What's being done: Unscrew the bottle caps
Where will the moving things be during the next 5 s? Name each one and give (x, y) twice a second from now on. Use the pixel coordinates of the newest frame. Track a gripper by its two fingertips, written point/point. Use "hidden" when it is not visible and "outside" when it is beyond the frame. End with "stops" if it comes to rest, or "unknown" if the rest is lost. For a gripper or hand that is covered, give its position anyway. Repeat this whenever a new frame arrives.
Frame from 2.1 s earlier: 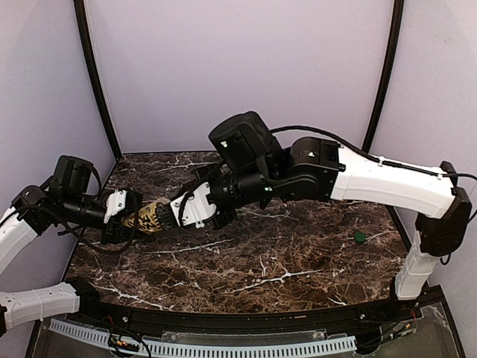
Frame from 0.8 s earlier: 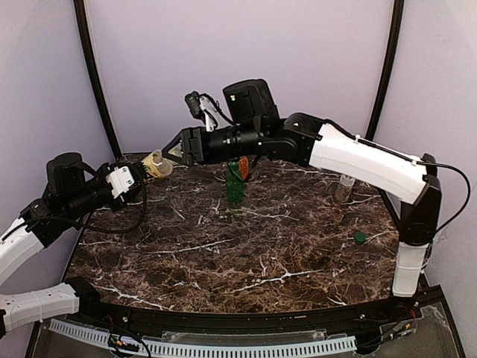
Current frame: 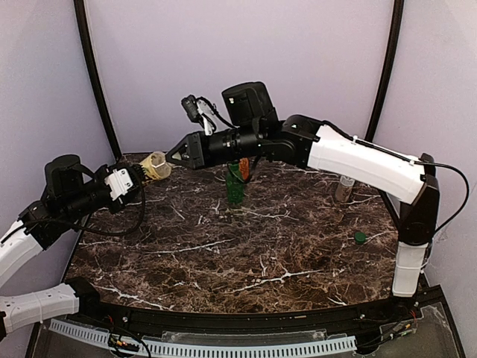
yellow-label tea bottle: (148, 171) (148, 215) (148, 232) (147, 234) (150, 210) (154, 176) (154, 175) (153, 176) (152, 193) (153, 229) (153, 232)
cream bottle cap: (175, 156) (176, 207) (176, 227) hidden hidden (176, 162) (176, 161) (178, 162) (178, 180) (181, 220) (182, 228)
robot's left gripper: (138, 169)/(145, 185) (150, 217)/(151, 234) (151, 231)/(149, 248) (152, 234)/(150, 250) (153, 202)/(155, 216) (144, 178)/(150, 190) (144, 177)/(149, 188) (144, 177)/(149, 188) (150, 196)/(153, 207) (157, 231)/(156, 241) (158, 232)/(157, 241)
robot's right gripper: (168, 160)/(173, 159) (173, 217)/(173, 206) (178, 234)/(173, 224) (179, 235)/(166, 201) (183, 199)/(193, 151) (175, 147)/(198, 145) (169, 155)/(184, 157) (172, 162)/(178, 162) (170, 182)/(174, 177) (182, 229)/(179, 217) (186, 233)/(182, 222)

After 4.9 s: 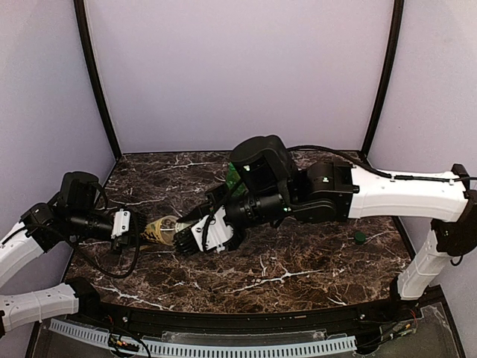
yellow-label tea bottle: (153, 232) (154, 233) (157, 209) (156, 197) (154, 187) (153, 187) (157, 214) (155, 215) (148, 203) (145, 201) (144, 198)
cream bottle cap: (182, 227) (182, 229) (182, 199) (181, 184) (180, 173) (183, 170) (208, 181) hidden hidden hidden hidden
robot's left gripper: (158, 232)/(157, 241) (157, 234)/(156, 243) (156, 218)/(156, 226) (148, 184)/(151, 192) (147, 184)/(150, 191) (149, 189)/(152, 196) (155, 234)/(155, 241) (155, 216)/(157, 222) (149, 209)/(151, 214) stops
robot's right gripper: (186, 233)/(182, 222) (190, 233)/(181, 213) (197, 226)/(191, 171) (166, 158)/(188, 147) (165, 167)/(181, 161) (170, 173)/(175, 168) (196, 224)/(194, 212) (290, 189)/(296, 186) (332, 240)/(338, 240) (331, 239)/(337, 239) (323, 237)/(342, 237)

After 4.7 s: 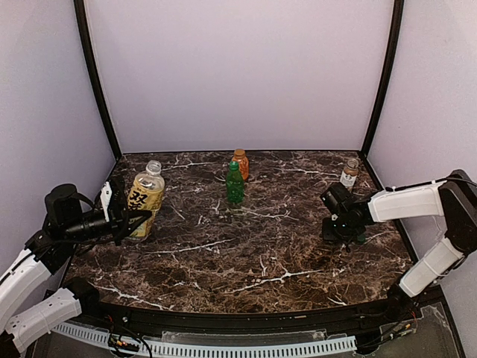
yellow-label tea bottle: (145, 201) (142, 196) (140, 194) (140, 194) (144, 195) (163, 188) (246, 146) (322, 180) (317, 177) (319, 178) (321, 178)
robot's left gripper: (148, 208)/(150, 212) (148, 206)/(150, 211) (147, 199)/(148, 205) (147, 199)/(148, 205) (148, 200)/(148, 207) (145, 186)/(148, 222) (142, 186)/(148, 222) (133, 199)/(147, 221) (127, 205)/(144, 221) stops
robot's right gripper: (325, 236)/(338, 236) (300, 205)/(328, 201) (167, 139)/(180, 109) (130, 166)/(137, 145) (132, 164)/(134, 157) (141, 167)/(144, 160) (250, 95)/(257, 91) (319, 158)/(325, 156) (316, 154)/(322, 153) (318, 154)/(324, 153) (317, 156)/(331, 154)

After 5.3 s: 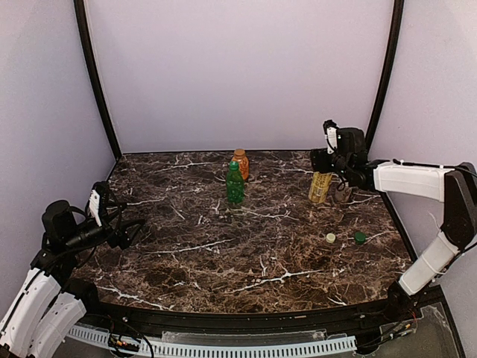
green plastic bottle: (235, 183) (235, 183) (235, 183) (235, 183) (235, 183) (235, 183) (218, 183) (201, 183) (178, 188) (153, 194) (150, 194)
robot's left gripper: (126, 204)/(143, 220) (120, 202)/(139, 216) (113, 200)/(134, 212) (113, 201)/(134, 213) (114, 201)/(134, 213) (114, 201)/(134, 213) (114, 201)/(134, 213) (115, 202)/(135, 215) (131, 199)/(146, 218) (150, 194)/(155, 225) (154, 191)/(157, 207)
robot's right gripper: (312, 155)/(335, 151) (282, 108)/(305, 105) (221, 161)/(238, 152) (226, 165)/(234, 161) (228, 166)/(235, 162) (228, 167)/(237, 162) (230, 166)/(237, 162) (228, 168)/(234, 165) (183, 160)/(189, 157) (157, 168)/(162, 164) (153, 166)/(159, 162)

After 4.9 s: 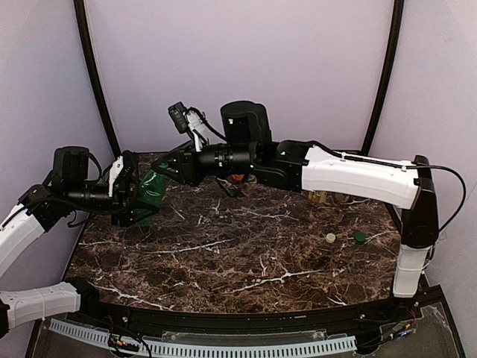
green plastic bottle: (150, 194) (150, 192) (132, 159) (131, 154) (131, 153) (132, 159) (140, 194) (145, 220) (146, 217) (145, 194) (145, 178)
robot's left gripper: (154, 190)/(157, 209) (152, 189)/(156, 201) (126, 144)/(133, 160) (126, 141)/(132, 155) (125, 139)/(131, 153) (126, 142)/(132, 157) (140, 187)/(143, 205) (149, 218)/(149, 236) (151, 218)/(150, 236) (144, 179)/(150, 196) (139, 168)/(145, 183)
robot's right gripper: (153, 167)/(159, 163) (155, 164)/(168, 157) (172, 142)/(192, 143) (157, 156)/(172, 159) (153, 154)/(160, 156) (152, 158)/(158, 160) (158, 199)/(160, 190) (164, 226)/(160, 214) (182, 239)/(174, 205) (171, 145)/(191, 138) (157, 170)/(172, 171)

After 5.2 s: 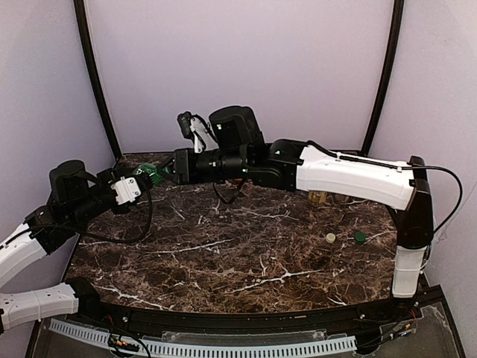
green plastic bottle: (145, 177) (145, 189) (147, 227) (147, 231) (150, 202) (148, 180) (147, 177) (147, 178) (147, 178) (147, 184) (150, 199)
robot's left gripper: (139, 168)/(146, 183) (141, 178)/(147, 194) (151, 226)/(149, 244) (153, 229)/(151, 247) (151, 191)/(155, 209) (145, 170)/(152, 185) (143, 167)/(151, 182) (143, 168)/(151, 183) (143, 168)/(151, 183) (143, 169)/(151, 185) (150, 189)/(155, 206)
robot's right gripper: (159, 170)/(168, 170) (159, 183)/(164, 179) (165, 237)/(163, 226) (176, 248)/(166, 217) (170, 193)/(188, 154) (158, 169)/(175, 169) (160, 175)/(171, 176) (163, 170)/(174, 169) (162, 171)/(175, 170) (165, 174)/(171, 173) (166, 197)/(170, 191)

